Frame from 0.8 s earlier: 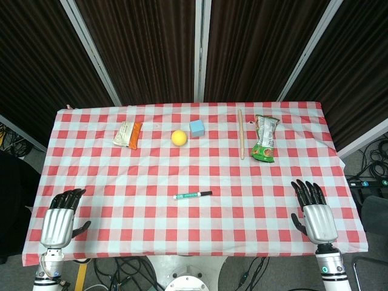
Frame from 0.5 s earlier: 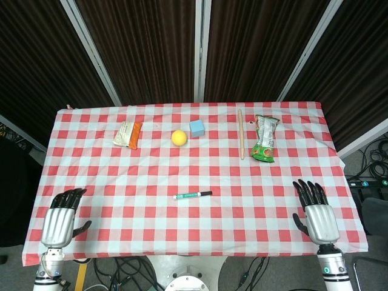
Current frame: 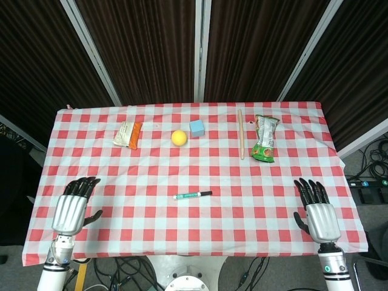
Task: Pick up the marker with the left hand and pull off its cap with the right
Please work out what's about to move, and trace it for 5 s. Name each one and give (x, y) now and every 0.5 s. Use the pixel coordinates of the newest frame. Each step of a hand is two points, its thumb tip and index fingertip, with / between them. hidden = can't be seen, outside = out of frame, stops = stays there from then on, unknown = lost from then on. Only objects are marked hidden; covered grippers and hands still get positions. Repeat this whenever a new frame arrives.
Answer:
green and white marker: (191, 195) (191, 195) (191, 195) (191, 195) (191, 195) (191, 195) (191, 195) (192, 194) (193, 192) (202, 191) (206, 189)
black marker cap: (206, 193) (206, 193) (206, 193) (206, 193) (206, 193) (206, 193) (206, 193) (206, 191) (208, 188) (218, 187) (222, 187)
left robot hand: (102, 211)/(100, 179) (143, 197)/(144, 171) (174, 195)/(177, 174) (185, 205)/(190, 185) (186, 202)/(190, 185) (185, 199)/(189, 188) (184, 199)/(187, 189) (184, 198)/(187, 188) (186, 197)/(189, 187) (194, 197)/(198, 183) (198, 195)/(202, 181)
right robot hand: (295, 212)/(295, 181) (295, 208)/(295, 176) (296, 204)/(295, 172) (297, 202)/(295, 169) (296, 202)/(295, 169) (296, 202)/(295, 169) (296, 201)/(295, 169) (295, 202)/(294, 169) (293, 201)/(291, 169) (265, 194)/(257, 171) (237, 191)/(227, 177)

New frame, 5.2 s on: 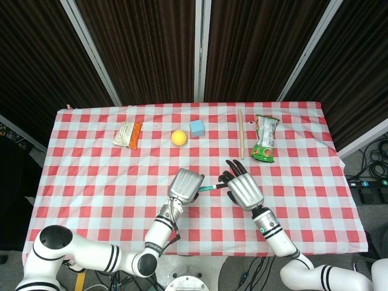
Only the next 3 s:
green and white marker: (206, 189) (206, 189) (206, 189) (204, 189) (192, 185) (177, 185) (171, 184)
black marker cap: (222, 186) (222, 187) (223, 187) (225, 186) (234, 183) (239, 186) (238, 190)
left robot hand: (198, 194)/(202, 181) (198, 195)/(202, 181) (198, 195)/(202, 181) (196, 194)/(200, 180) (184, 190)/(188, 177) (168, 190)/(172, 176) (156, 186)/(160, 166)
right robot hand: (229, 192)/(219, 180) (225, 192)/(218, 182) (223, 190)/(218, 183) (223, 188)/(221, 182) (232, 186)/(230, 181) (239, 188)/(237, 179) (249, 191)/(242, 164)

